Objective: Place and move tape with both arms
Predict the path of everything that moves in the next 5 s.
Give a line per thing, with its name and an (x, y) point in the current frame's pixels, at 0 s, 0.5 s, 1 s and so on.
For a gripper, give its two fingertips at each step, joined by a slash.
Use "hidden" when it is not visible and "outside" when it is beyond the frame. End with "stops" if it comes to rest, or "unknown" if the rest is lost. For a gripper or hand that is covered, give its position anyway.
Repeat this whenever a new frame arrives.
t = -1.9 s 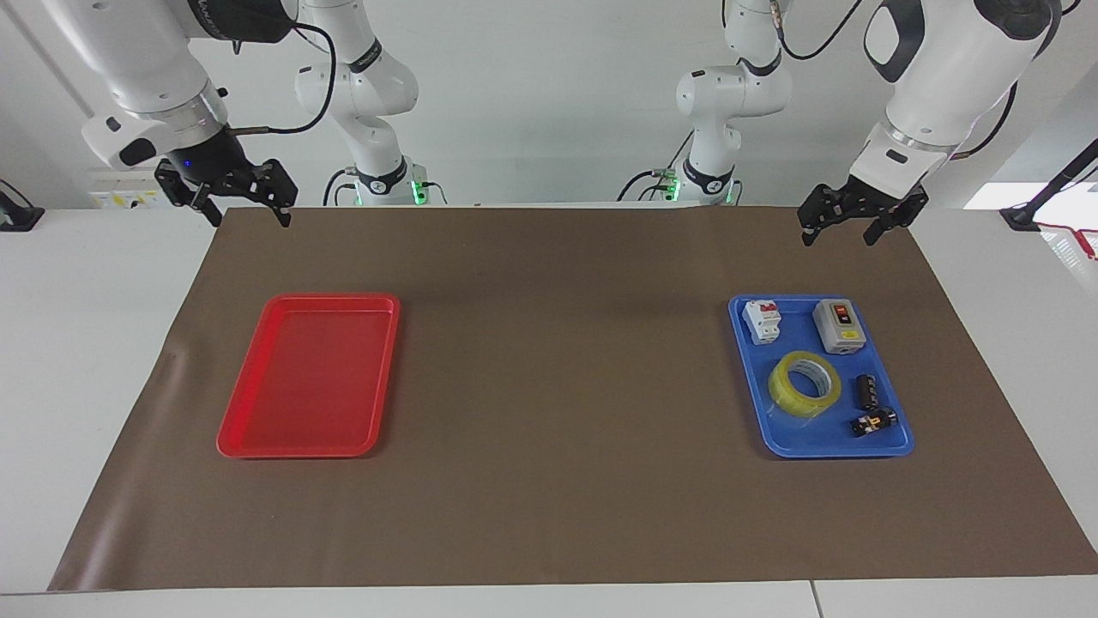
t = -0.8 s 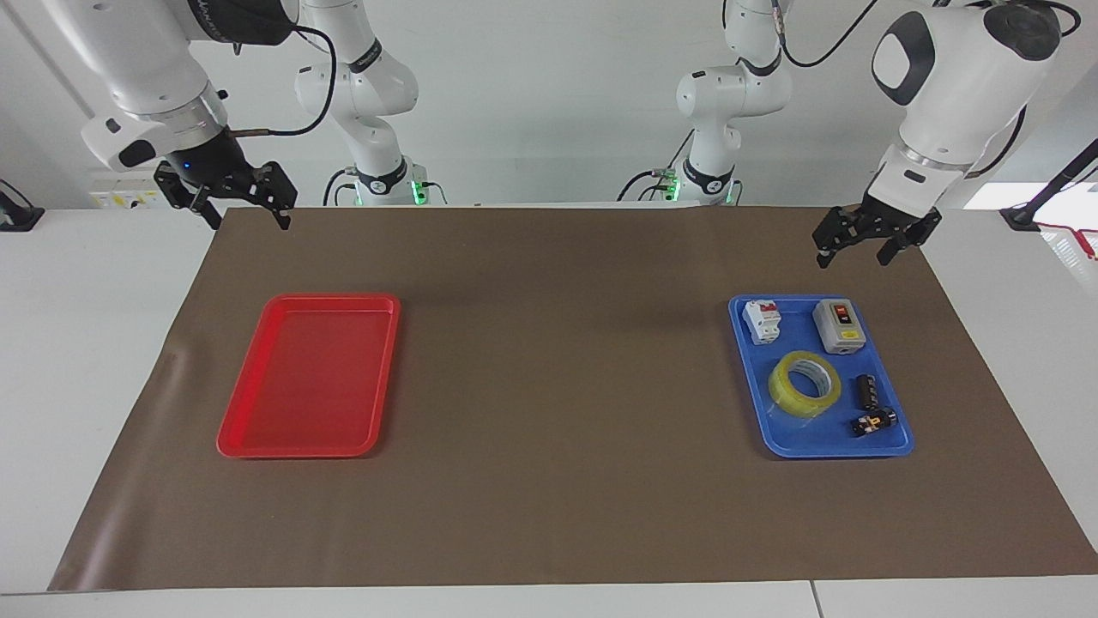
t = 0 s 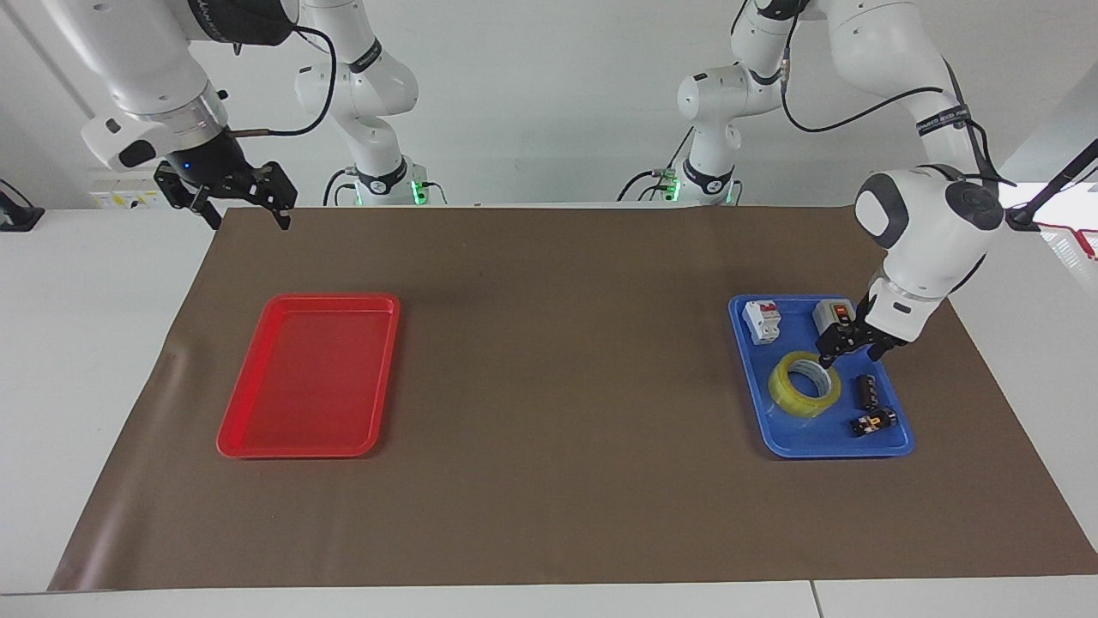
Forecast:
yellow tape roll: (805, 383) (805, 383) (805, 383) (797, 373) (692, 370) (591, 369) stops
robot's left gripper: (828, 364)/(872, 357) (828, 376)/(860, 369) (822, 377)/(842, 372) (822, 367)/(832, 365) (679, 355)/(688, 350) (602, 359)/(610, 354) (621, 367)/(648, 350) (789, 287)/(838, 273) (801, 253)/(853, 243) stops
robot's right gripper: (219, 224)/(283, 225) (219, 224)/(283, 225) (219, 224)/(283, 225) (219, 224)/(283, 225) (219, 224)/(283, 225) (219, 224)/(283, 225) (219, 224)/(283, 225) (260, 237)/(324, 233) (454, 324)/(509, 319) (525, 366)/(573, 363) (529, 380)/(572, 376)

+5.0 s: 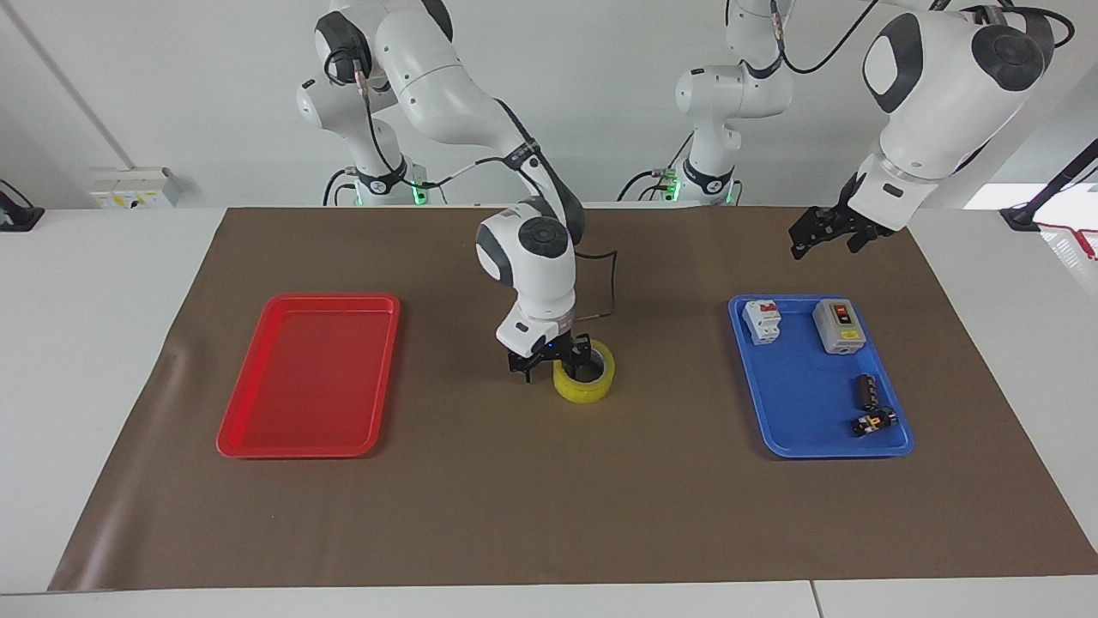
yellow tape roll: (583, 369) (574, 364) (507, 355) (393, 353) (315, 350) stops
robot's right gripper: (529, 380)/(572, 376) (543, 373)/(554, 373) (470, 361)/(482, 360) (311, 362)/(323, 358) (289, 366)/(300, 362) (295, 368)/(306, 364) (276, 368)/(313, 357) (240, 284)/(302, 283) (199, 208)/(265, 212) (210, 217)/(275, 221) (214, 218)/(280, 220)

